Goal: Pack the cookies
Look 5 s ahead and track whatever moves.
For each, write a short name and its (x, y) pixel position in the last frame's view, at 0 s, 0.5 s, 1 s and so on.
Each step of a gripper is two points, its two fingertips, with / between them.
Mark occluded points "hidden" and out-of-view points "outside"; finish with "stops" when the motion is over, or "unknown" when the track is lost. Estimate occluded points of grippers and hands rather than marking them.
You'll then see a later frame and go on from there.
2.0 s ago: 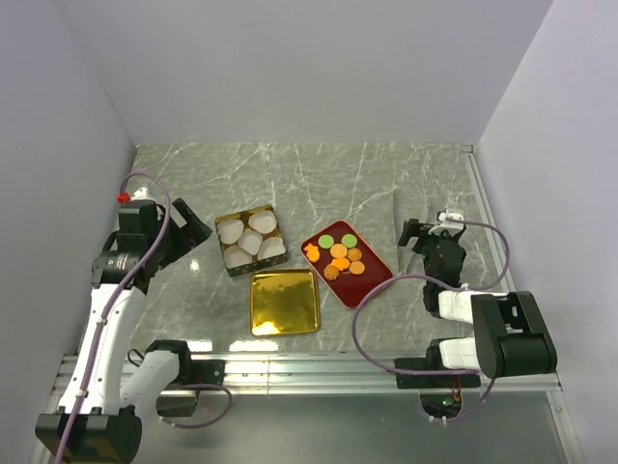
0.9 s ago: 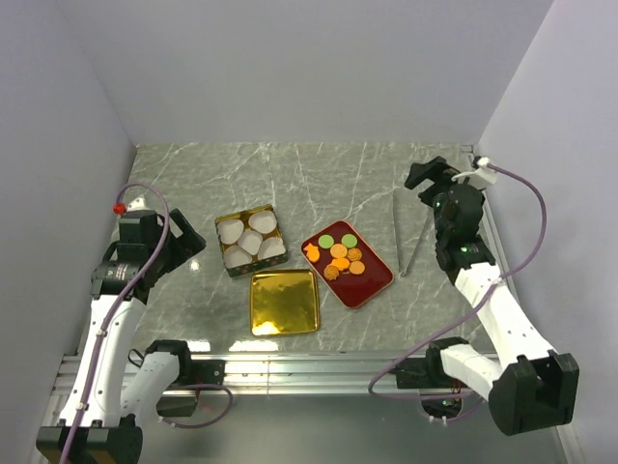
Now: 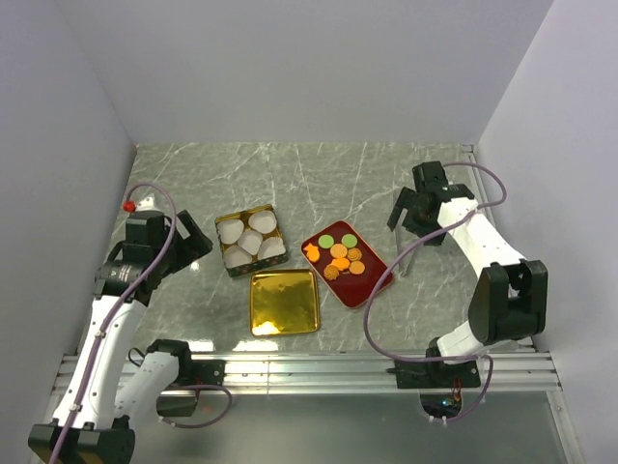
metal tongs: (409, 235) (409, 235) (409, 235) (411, 234) (417, 206) (386, 250) (368, 272) (364, 272) (360, 268) stops
robot's right gripper: (394, 230)/(424, 243) (393, 248)/(423, 258) (391, 241)/(418, 249) (402, 243)/(418, 248) (409, 208)/(429, 215) (375, 251)/(396, 255) (363, 281)/(384, 283) (359, 280)/(379, 282) (353, 274)/(372, 275) (352, 274)/(364, 274) (354, 273)/(365, 274)

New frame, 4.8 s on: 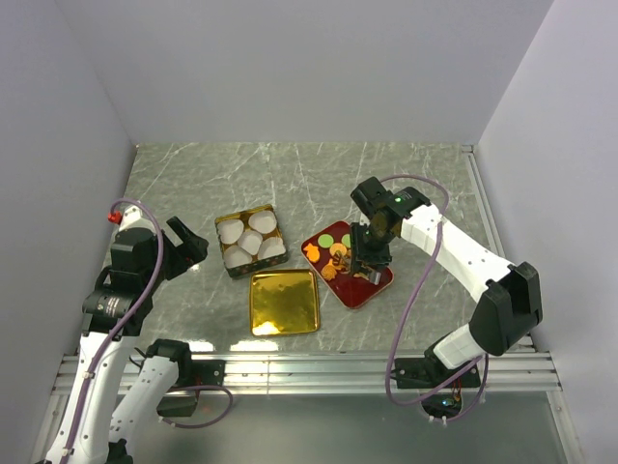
metal tongs: (356, 267) (358, 261) (357, 255) (361, 261) (362, 264) (359, 245) (318, 222) (283, 211) (277, 211) (282, 209) (313, 216)
orange fish-shaped cookie: (338, 263) (337, 257) (345, 259) (353, 263) (353, 259) (350, 236) (305, 212) (271, 204) (262, 213) stops
robot's right gripper: (352, 274)/(364, 275) (354, 265)/(363, 266) (353, 256)/(360, 257) (357, 269)/(380, 271) (357, 274)/(379, 275) (359, 262)/(374, 262) (324, 237)/(337, 238) (276, 217)/(288, 218) (277, 220)/(291, 221) (278, 219)/(295, 219) (307, 217)/(325, 217)

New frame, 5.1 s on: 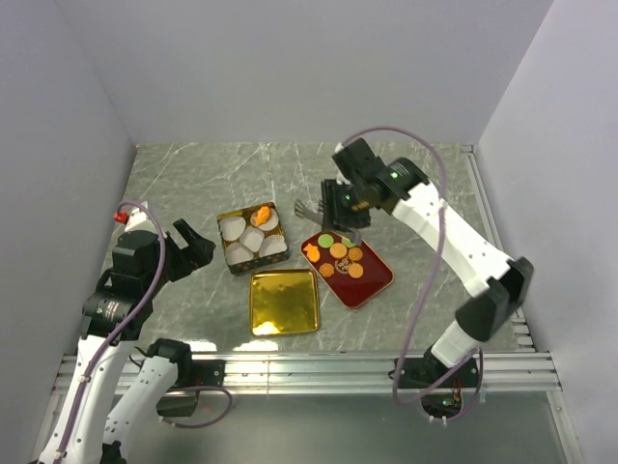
metal tongs: (327, 221) (349, 256) (356, 271) (352, 269) (350, 260) (347, 253) (328, 232) (276, 204) (252, 211) stops
round orange cookie: (338, 250) (338, 250) (338, 250) (338, 247) (339, 246) (339, 243) (313, 224) (248, 196) (227, 208) (225, 219) (242, 227)
robot's right gripper: (324, 230)/(343, 229) (354, 270)/(373, 269) (351, 277)/(368, 276) (348, 275)/(365, 274) (344, 264)/(360, 263) (343, 263)/(358, 262) (332, 226)/(346, 226) (276, 210)/(288, 212) (248, 219)/(260, 222) stops

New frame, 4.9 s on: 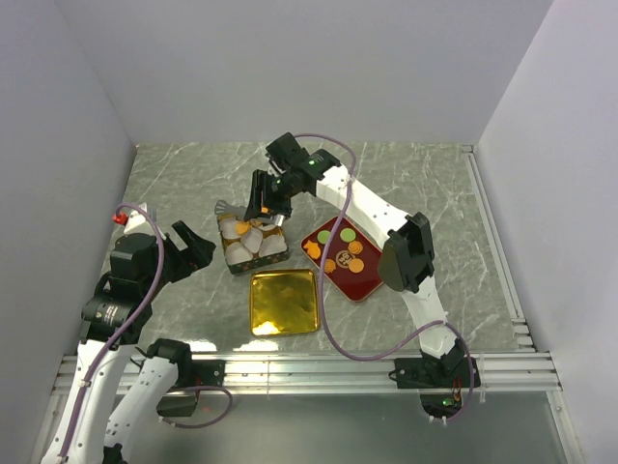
metal tongs: (249, 215) (276, 203) (349, 235) (349, 240) (337, 236) (337, 244) (336, 244) (331, 232) (303, 228) (272, 233) (265, 237)
round green cookie: (324, 237) (324, 237) (324, 237) (324, 237) (324, 237) (326, 237) (325, 235) (319, 223) (287, 221) (253, 228) (248, 233)
robot's right gripper: (246, 220)/(262, 224) (274, 209)/(291, 212) (345, 242)/(363, 244) (345, 247)/(362, 246) (332, 244)/(350, 243) (332, 252)/(350, 249) (335, 253)/(348, 251) (338, 244)/(350, 242) (294, 226)/(308, 223) (271, 241)/(284, 239) (262, 243)/(275, 241)

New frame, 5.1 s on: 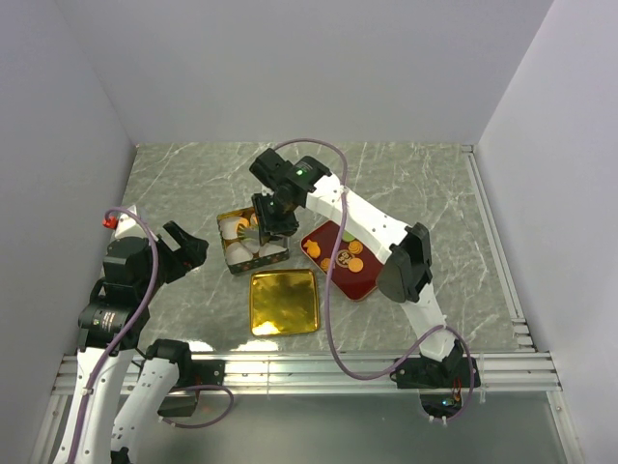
metal tongs: (264, 238) (267, 240) (267, 240) (265, 232) (327, 235) (358, 244) (355, 242) (354, 243) (350, 232) (316, 229) (283, 236)
round green cookie: (348, 235) (348, 235) (348, 235) (348, 235) hidden (348, 235) hidden hidden (340, 224) (298, 222) (261, 229)
robot's right gripper: (263, 244)/(275, 242) (267, 246)/(280, 244) (267, 247)/(283, 245) (265, 238)/(282, 236) (325, 241)/(344, 239) (355, 256)/(373, 254) (351, 250)/(368, 248) (348, 249)/(364, 247) (348, 246)/(362, 245) (324, 228)/(338, 227) (267, 246)/(281, 243)

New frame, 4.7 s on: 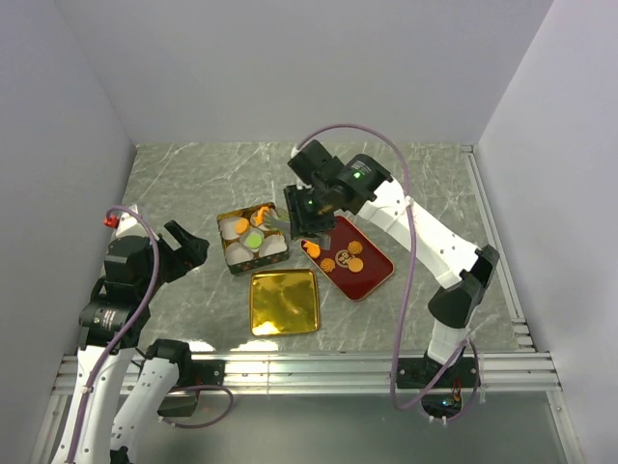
metal tongs: (295, 229) (273, 242) (258, 252) (255, 253) (263, 245) (303, 244) (337, 253) (332, 249) (334, 248) (340, 245) (341, 250)
round green cookie: (272, 220) (252, 237) (239, 249) (238, 254) stops
robot's right gripper: (293, 237)/(308, 234) (261, 257)/(274, 253) (255, 260)/(268, 257) (253, 263)/(268, 259) (251, 253)/(268, 249) (315, 248)/(333, 245) (331, 259)/(347, 258) (328, 256)/(343, 257) (330, 256)/(345, 256) (340, 249)/(355, 249) (339, 251)/(355, 251)

